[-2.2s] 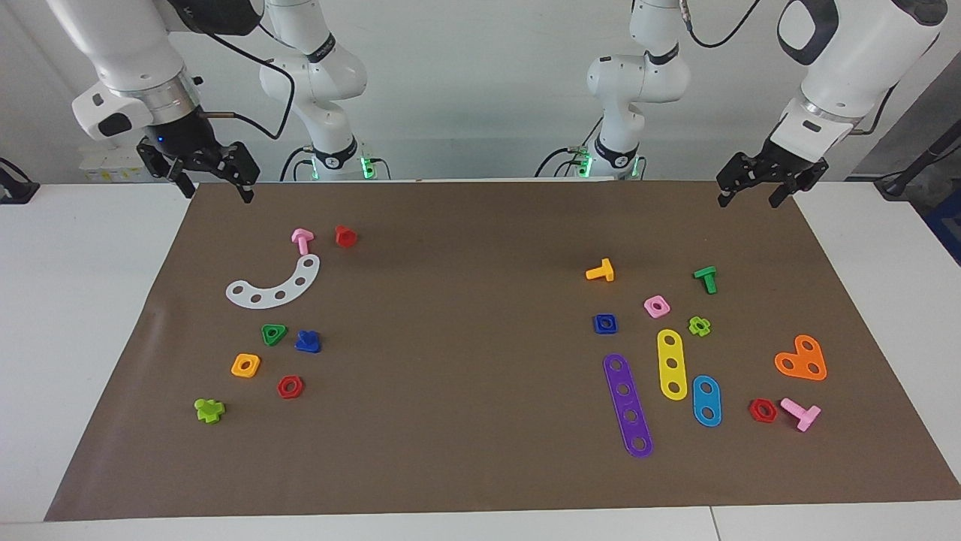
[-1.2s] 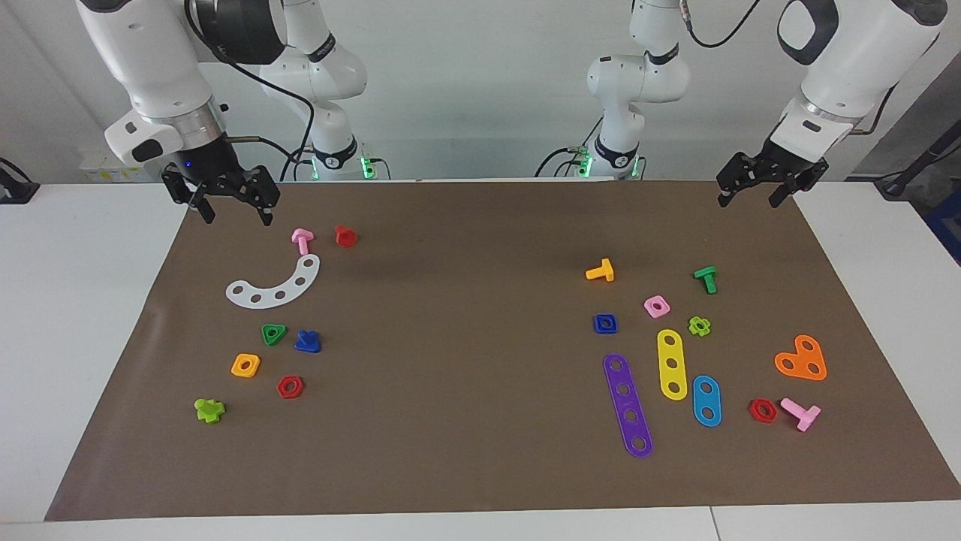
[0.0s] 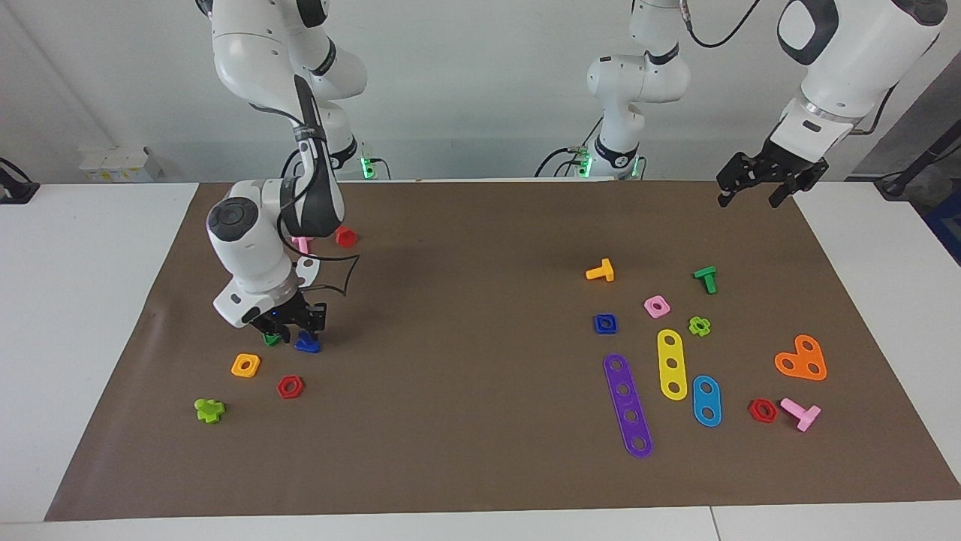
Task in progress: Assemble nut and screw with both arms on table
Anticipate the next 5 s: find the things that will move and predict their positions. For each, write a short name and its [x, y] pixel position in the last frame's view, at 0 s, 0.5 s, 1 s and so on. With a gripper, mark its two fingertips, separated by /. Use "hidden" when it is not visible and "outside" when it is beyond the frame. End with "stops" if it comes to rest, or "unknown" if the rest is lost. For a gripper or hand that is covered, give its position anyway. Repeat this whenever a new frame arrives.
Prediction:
blue triangular-head screw: [308, 341] [308, 341] [306, 343] [300, 337] [374, 314] [464, 311] [490, 319] [483, 328] stops
robot's left gripper: [726, 202]/[773, 202] [726, 202]/[773, 202] [726, 202]/[773, 202] [726, 202]/[773, 202] [726, 202]/[773, 202] [726, 202]/[773, 202] [725, 202]/[773, 202] [726, 204]/[773, 205] [715, 207]/[763, 209] [651, 250]/[695, 251] [612, 315]/[653, 316]
robot's right gripper: [288, 339]/[314, 337] [291, 340]/[315, 339] [299, 341]/[308, 340] [290, 335]/[299, 334] [357, 309]/[367, 309] [461, 305]/[470, 307] [487, 315]/[496, 317] [476, 319]/[496, 322] [412, 307]/[456, 317] [272, 255]/[323, 263] [208, 205]/[260, 211]

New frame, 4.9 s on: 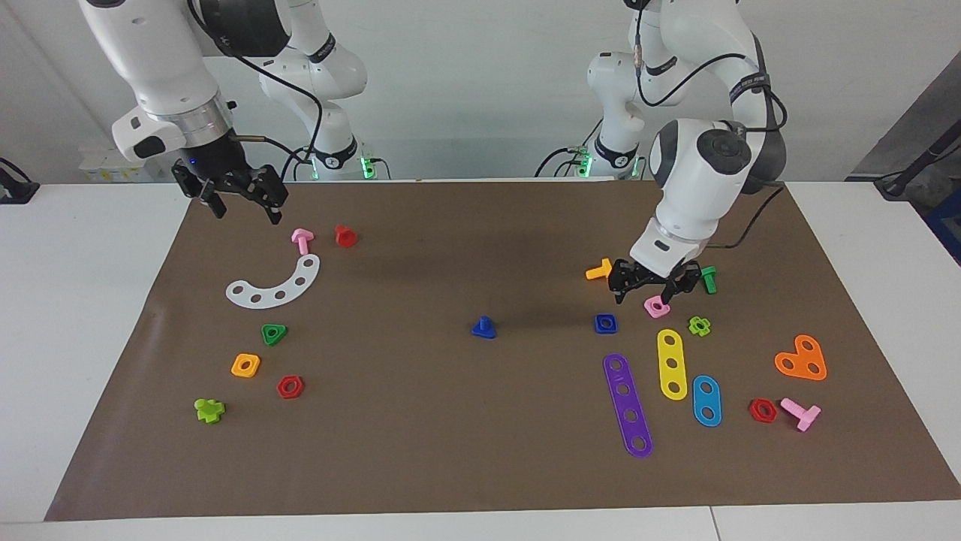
blue square nut: [605, 323] [605, 323] [605, 323] [604, 323] [601, 323] [601, 323] [601, 323] [600, 323] [576, 321] [528, 317] [498, 316]
robot's left gripper: [620, 301]/[662, 302] [597, 330]/[635, 332] [595, 325]/[630, 328] [590, 324]/[623, 327] [579, 322]/[610, 326] [583, 323]/[611, 326] [590, 324]/[610, 327] [590, 325]/[610, 328] [569, 320]/[590, 322] [509, 314]/[531, 315] [486, 321]/[508, 322]
robot's right gripper: [223, 214]/[275, 220] [206, 205]/[258, 210] [194, 196]/[248, 202] stops

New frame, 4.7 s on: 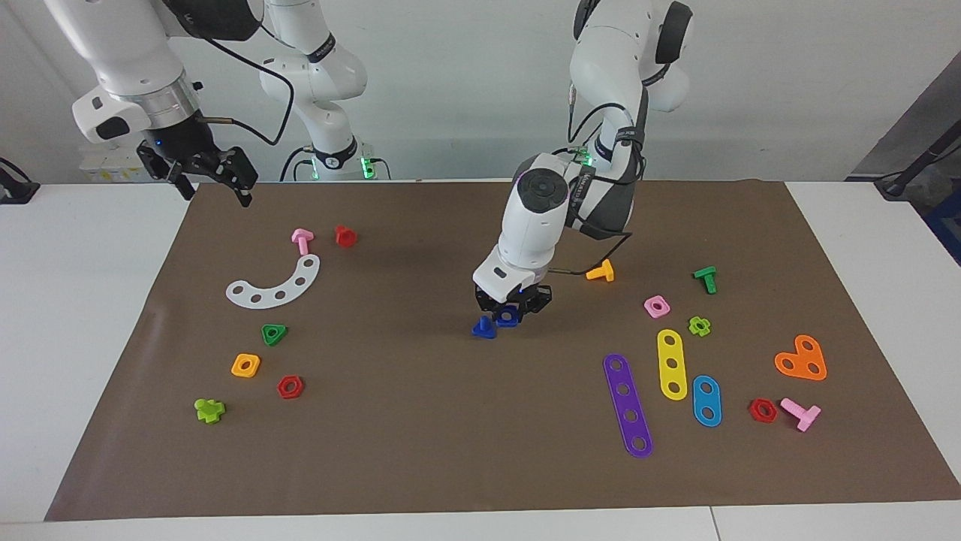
blue square nut: [508, 316] [491, 316] [487, 316] stops
robot's left gripper: [495, 318]/[517, 319] [479, 319]/[501, 320] [473, 319]/[494, 321] [474, 320]/[495, 321] [474, 322]/[495, 323] [474, 322]/[495, 323] [474, 321]/[494, 322] [475, 321]/[496, 322] [469, 320]/[501, 323] [477, 320]/[512, 321] [566, 306]/[605, 306]

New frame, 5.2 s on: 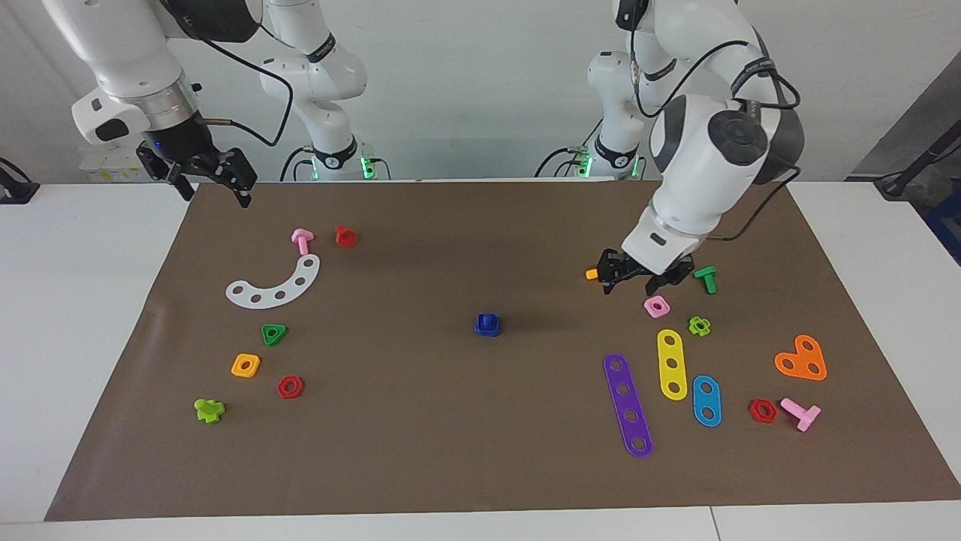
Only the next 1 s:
robot's left gripper: [607, 290]/[646, 292] [675, 239]/[721, 237] [715, 208]/[765, 202]

